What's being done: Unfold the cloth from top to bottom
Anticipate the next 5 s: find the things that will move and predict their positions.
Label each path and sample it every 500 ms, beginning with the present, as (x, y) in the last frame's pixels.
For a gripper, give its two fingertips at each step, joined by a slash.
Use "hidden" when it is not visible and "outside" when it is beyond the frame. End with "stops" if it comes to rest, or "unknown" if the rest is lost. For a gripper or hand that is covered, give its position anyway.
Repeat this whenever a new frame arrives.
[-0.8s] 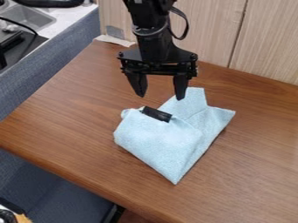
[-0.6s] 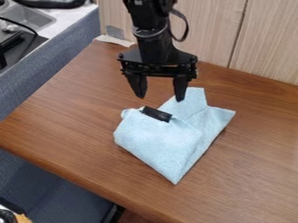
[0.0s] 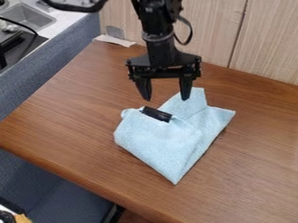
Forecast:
light blue cloth: (171, 132) (171, 132) (172, 131) (175, 130) (175, 129) (174, 128) (170, 132) (163, 140) (158, 145) (157, 146) (156, 147)
black robot gripper: (148, 101)/(185, 100) (152, 115)/(190, 114) (159, 120)/(190, 119) (169, 121)/(183, 118) (171, 110)/(180, 108) (168, 101)/(177, 100) (151, 121)/(160, 120) (128, 157)/(137, 157) (108, 184)/(118, 185) (106, 159)/(137, 162) (104, 144)/(149, 148)

